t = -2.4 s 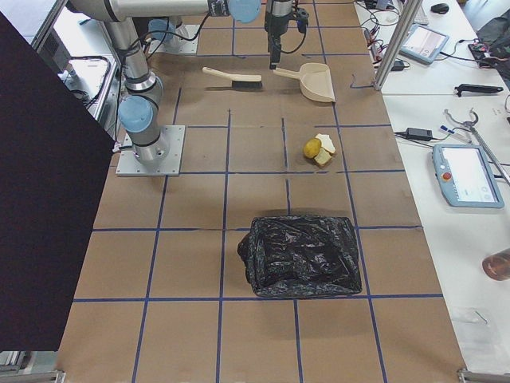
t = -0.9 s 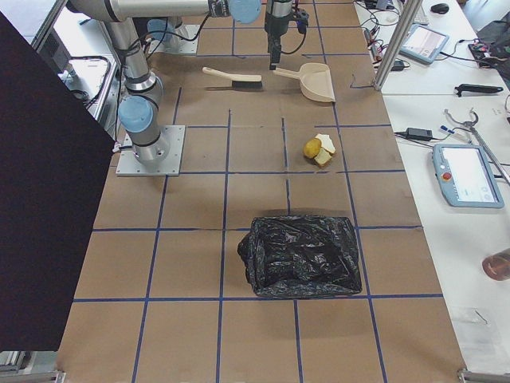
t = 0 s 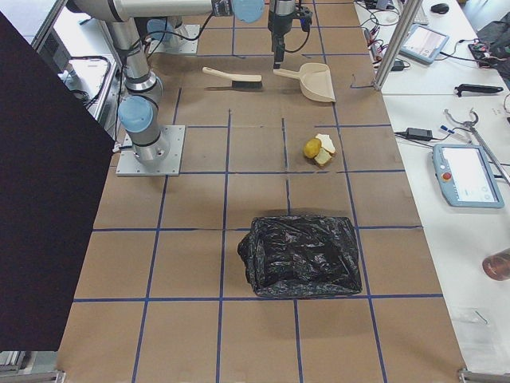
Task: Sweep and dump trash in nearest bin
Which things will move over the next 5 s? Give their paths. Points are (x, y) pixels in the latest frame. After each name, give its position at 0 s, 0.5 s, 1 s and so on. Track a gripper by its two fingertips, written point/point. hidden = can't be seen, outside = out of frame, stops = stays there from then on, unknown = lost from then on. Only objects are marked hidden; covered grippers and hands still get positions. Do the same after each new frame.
cream hand brush with black bristles: (237, 79) (237, 79) (237, 79) (237, 79) (237, 79) (237, 79) (237, 79) (237, 79) (237, 79) (243, 65) (250, 46)
robot's left gripper: outside outside/(272, 3) (256, 8)/(258, 20) (247, 24)/(248, 36) (244, 41)/(244, 53) (233, 59)/(233, 71) (226, 67)/(225, 79) (220, 68)/(218, 80) (214, 71)/(213, 80) (215, 74)/(214, 77) (223, 49)/(223, 52)
robot's right gripper: (273, 53)/(275, 69) (288, 47)/(290, 61) (293, 46)/(296, 60) (298, 54)/(301, 68) stops

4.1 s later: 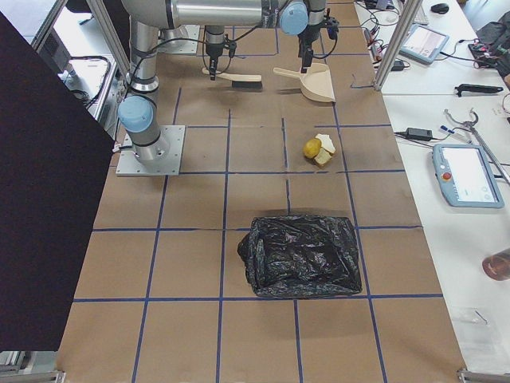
cream hand brush with black bristles: (237, 79) (245, 61) (252, 42) (261, 26) (269, 17) (272, 14) (276, 12) (277, 11) (276, 14) stops
robot's left gripper: (214, 72)/(212, 80) (218, 71)/(217, 74) (223, 43)/(222, 46) (234, 20)/(234, 23) (246, 12)/(246, 15) (252, 9)/(252, 12) stops
robot's right gripper: (301, 58)/(303, 73) (301, 58)/(303, 72) (301, 55)/(303, 70) (298, 51)/(301, 66) (291, 49)/(295, 62) (293, 58)/(297, 71) (290, 59)/(294, 72) (290, 63)/(292, 76) (287, 66)/(288, 79) (288, 67)/(290, 80) (289, 69)/(290, 81)

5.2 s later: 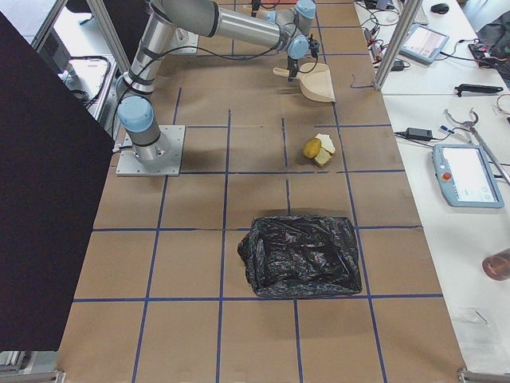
cream hand brush with black bristles: (276, 16) (276, 16) (278, 15) (280, 13) (282, 12) (283, 12) (287, 18) (294, 27) (304, 39) (315, 51) (319, 60)
cream dustpan: (314, 81) (314, 81) (316, 80) (317, 79) (317, 80) (318, 84) (317, 110) (316, 132) (313, 150) (311, 168) (312, 175)
robot's left gripper: (253, 14)/(253, 17) (253, 14)/(253, 17) (254, 15)/(255, 18) (257, 14)/(257, 17) (257, 15)/(258, 18) (257, 16)/(258, 19) (259, 17)/(259, 20) (269, 26)/(269, 29) (279, 36)/(280, 39) (290, 51)/(290, 54) (291, 64)/(291, 68)
robot's right gripper: (289, 71)/(290, 81) (289, 74)/(290, 79) (290, 73)/(291, 78) (295, 65)/(296, 70) (293, 66)/(294, 71) (291, 81)/(294, 86) (287, 108)/(292, 114) (287, 135)/(294, 140) (293, 159)/(301, 162) (299, 189)/(308, 191) (302, 204)/(311, 206)

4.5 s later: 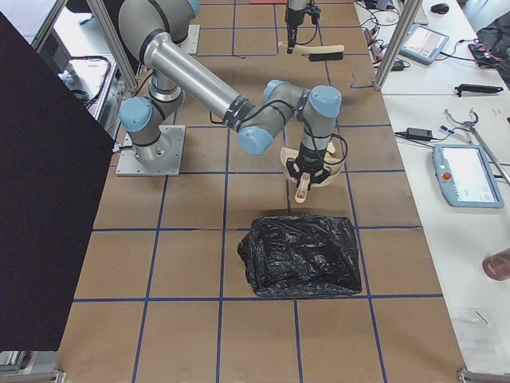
cream hand brush with black bristles: (316, 52) (319, 61) (322, 70) (325, 79) (324, 85) (322, 93) (319, 105) (316, 116) (314, 122) hidden hidden
cream dustpan: (311, 169) (312, 175) (314, 181) (316, 186) (316, 183) stops
robot's left gripper: (290, 52)/(290, 56) (291, 65)/(291, 68) (297, 72)/(297, 75) (298, 74)/(298, 77) (297, 78)/(297, 82) (297, 86)/(296, 90) (298, 97)/(297, 102) (296, 108)/(295, 112) (293, 112)/(292, 116) (290, 118)/(288, 122) (292, 127)/(290, 131)
robot's right gripper: (299, 191)/(308, 193) (302, 205)/(311, 207) (305, 209)/(315, 211) (309, 206)/(318, 208) (310, 204)/(319, 205) (311, 202)/(320, 203) stops

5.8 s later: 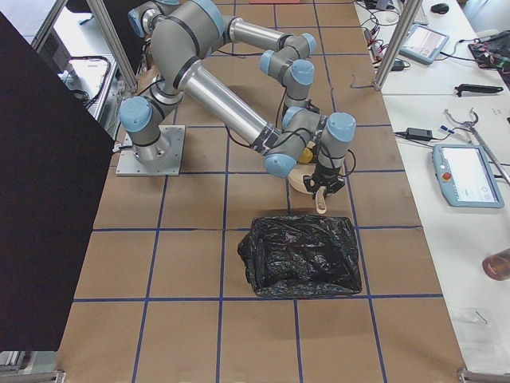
yellow oval food item: (304, 155) hidden hidden hidden hidden hidden hidden hidden hidden (294, 169) (297, 170)
robot's left gripper: (285, 138)/(283, 142) (279, 142)/(277, 146) (278, 135)/(276, 139) (272, 126)/(270, 130) (270, 121)/(269, 125) (266, 122)/(266, 126) (261, 127)/(261, 131) (258, 131)/(259, 135) (260, 138)/(262, 142) (263, 145)/(265, 149) (267, 147)/(269, 150)

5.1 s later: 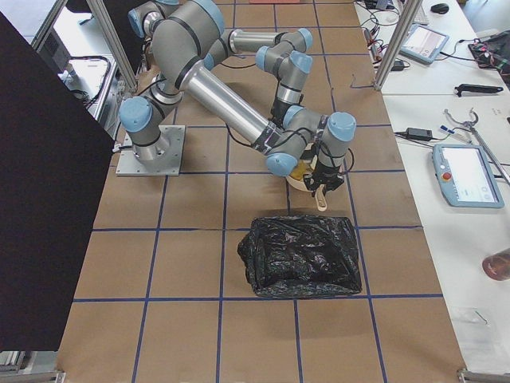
cream hand brush with black bristles: hidden hidden hidden hidden (310, 72) (312, 62) (314, 52) (318, 49) (324, 48) (319, 46) (310, 43)
cream dustpan: (315, 178) (315, 177) (317, 173) (320, 167) (323, 162) (324, 158) (326, 153) (322, 162) (317, 173) (310, 194) (304, 214)
yellow oval food item: (298, 170) (295, 167) hidden hidden hidden hidden hidden hidden hidden (291, 184) (287, 202)
white bread piece: (315, 164) (314, 161) (316, 158) (320, 153) (323, 148) (325, 145) (327, 141) hidden hidden hidden hidden
robot's left gripper: (267, 146)/(269, 149) (266, 136)/(268, 139) (268, 117)/(269, 121) (274, 91)/(274, 95) (280, 70)/(281, 75) (281, 63)/(281, 67) (283, 52)/(283, 56) (289, 43)/(289, 48) (296, 44)/(296, 49) (293, 45)/(294, 49) (278, 42)/(279, 46)
robot's right gripper: (313, 195)/(322, 195) (313, 194)/(322, 194) (314, 194)/(322, 194) (317, 189)/(326, 189) (322, 184)/(330, 184) (321, 188)/(329, 189) (324, 180)/(333, 180) (323, 186)/(333, 186) (316, 199)/(326, 200) (308, 222)/(318, 222) (305, 252)/(316, 252)

